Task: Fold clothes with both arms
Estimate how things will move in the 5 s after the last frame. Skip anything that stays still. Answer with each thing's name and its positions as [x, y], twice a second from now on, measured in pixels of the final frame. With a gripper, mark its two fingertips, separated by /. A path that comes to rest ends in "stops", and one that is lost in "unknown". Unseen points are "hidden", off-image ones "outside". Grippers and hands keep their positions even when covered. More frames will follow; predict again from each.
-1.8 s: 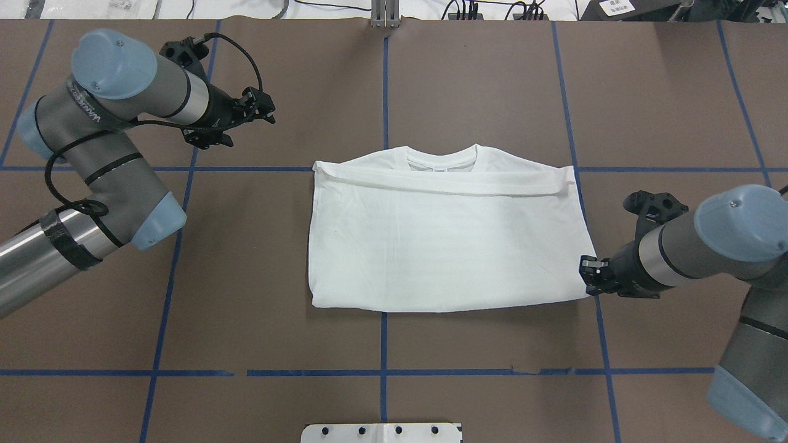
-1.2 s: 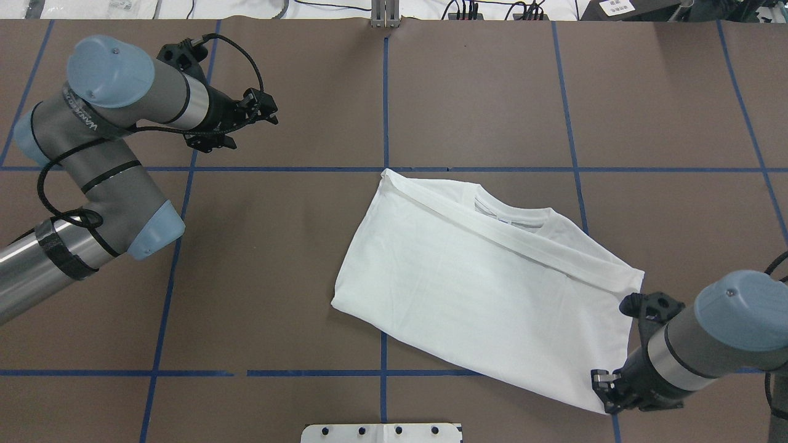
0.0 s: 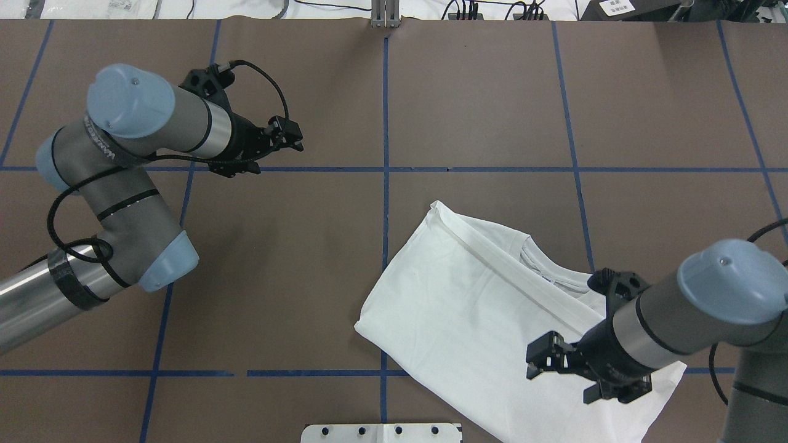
white folded T-shirt: [515, 335] [515, 335] [515, 335] [515, 335] [515, 335] [515, 335] [514, 334] [509, 329] [505, 324] [459, 295] [435, 266]
robot's left gripper: [267, 175]/[306, 155] [324, 275]/[367, 257] [343, 339]/[388, 325] [344, 343]/[388, 329] [347, 338]/[388, 325] [356, 333]/[386, 323] [360, 328]/[385, 320] [368, 314]/[374, 312] [362, 284]/[362, 283] [326, 218]/[327, 218] [301, 157]/[302, 157]
robot's right gripper: [530, 366]/[580, 387] [530, 235]/[576, 260] [513, 197]/[559, 222] [511, 191]/[557, 217] [514, 192]/[559, 218] [517, 193]/[562, 219] [519, 192]/[564, 218] [520, 192]/[565, 218] [522, 188]/[567, 215] [524, 180]/[569, 206] [524, 175]/[568, 201]

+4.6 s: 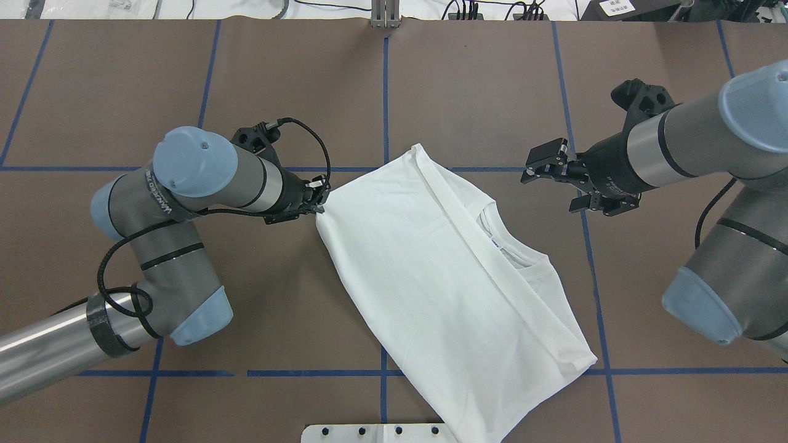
white folded T-shirt: [452, 290] [432, 261] [412, 232] [401, 214] [399, 206] [396, 198] stops
robot's left gripper: [320, 209]/[321, 208] [299, 148]/[300, 147] [318, 110]/[319, 110] [335, 89]/[336, 89] [335, 74]/[336, 74] [321, 68]/[339, 60] [271, 63]/[309, 51] [223, 103]/[264, 95] [188, 133]/[230, 127] [172, 145]/[214, 139] [170, 147]/[212, 141]
robot's right gripper: [524, 179]/[568, 205] [524, 174]/[568, 200] [524, 174]/[568, 199] [523, 175]/[567, 201] [517, 174]/[561, 200] [510, 175]/[555, 199] [490, 182]/[536, 202] [476, 200]/[526, 210] [459, 222]/[509, 226] [439, 265]/[488, 255] [430, 295]/[475, 278]

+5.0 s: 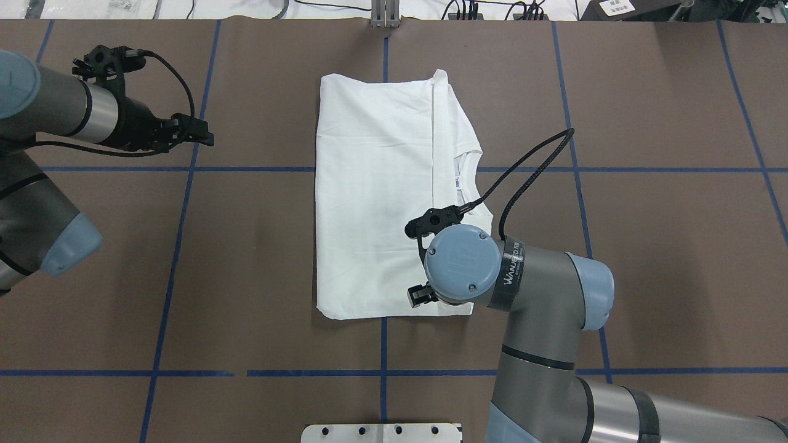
robot's right gripper: [430, 295]/[476, 278] [432, 299]/[476, 281] [434, 304]/[478, 286] [439, 303]/[482, 285] [449, 296]/[492, 278] [482, 284]/[524, 266] [506, 279]/[549, 261] [460, 236]/[505, 219] [421, 217]/[463, 202] [429, 224]/[471, 209] [439, 229]/[481, 214]

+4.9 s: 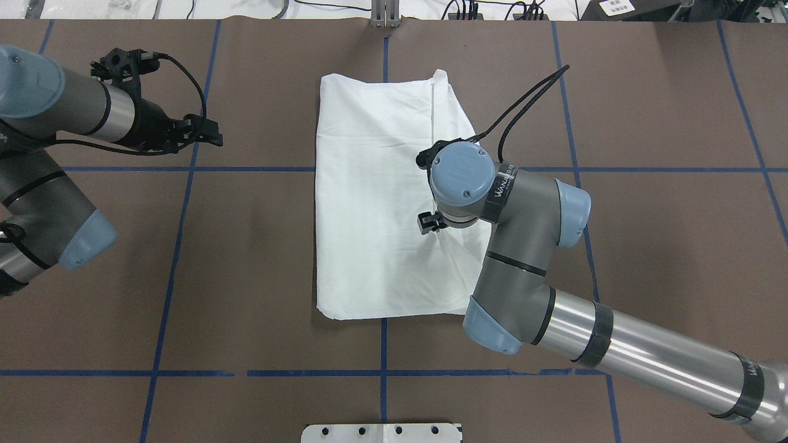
robot's left gripper: [179, 148]/[221, 141] [180, 147]/[221, 141] [180, 147]/[221, 141] [182, 146]/[223, 139] [186, 143]/[227, 136] [215, 173]/[255, 162] [284, 271]/[325, 252] [319, 324]/[361, 301] [316, 322]/[357, 299] [312, 316]/[352, 293] [315, 313]/[350, 293]
robot's right gripper: [438, 228]/[480, 213] [440, 233]/[481, 218] [446, 235]/[488, 221] [482, 238]/[524, 223] [512, 229]/[556, 215] [500, 220]/[546, 207] [489, 223]/[537, 215] [480, 221]/[530, 216] stops

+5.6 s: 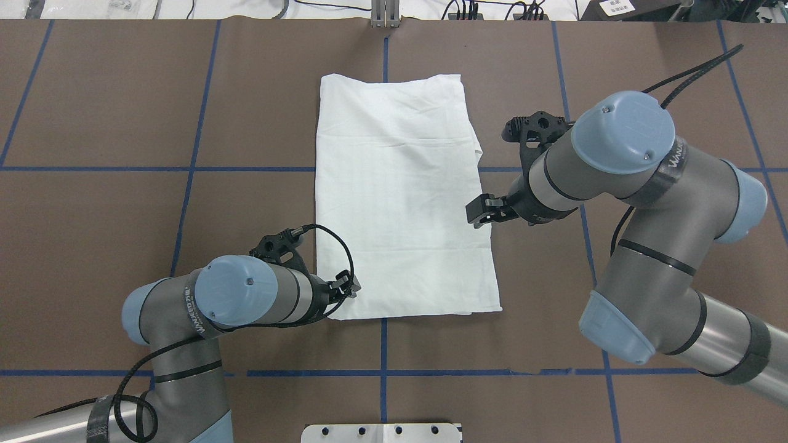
robot's left gripper: [321, 310]/[353, 292] [326, 306]/[352, 291] [329, 302]/[350, 290] [333, 301]/[348, 292] [339, 298]/[342, 296] [340, 298]/[341, 297] [341, 298]/[342, 297] stops
robot's right gripper: [477, 223]/[526, 221] [476, 223]/[526, 221] [476, 224]/[525, 221] [476, 225]/[526, 222] [471, 229]/[521, 228] [450, 244]/[499, 254] [448, 275]/[493, 299] [451, 285]/[493, 311] [445, 285]/[486, 311] stops

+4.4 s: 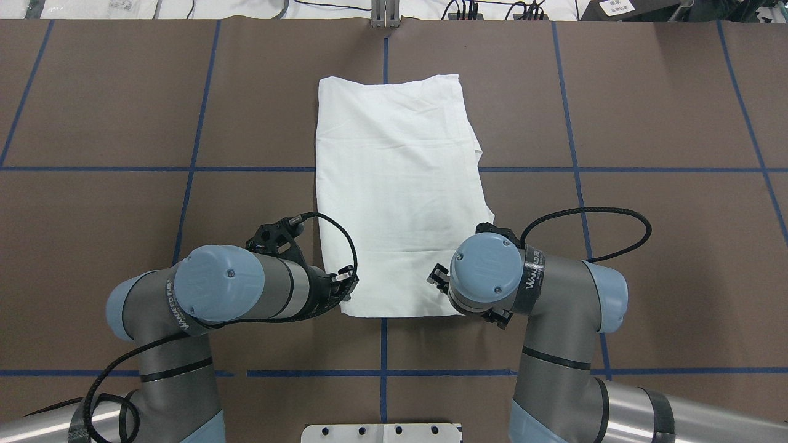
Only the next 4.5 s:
robot's right gripper: [446, 290]/[487, 315] [446, 290]/[487, 316] [452, 295]/[481, 313] [461, 302]/[466, 305] [458, 302]/[465, 306] [445, 292]/[476, 311] [441, 289]/[481, 315] [443, 291]/[484, 317] [445, 292]/[483, 316] [450, 297]/[476, 313]

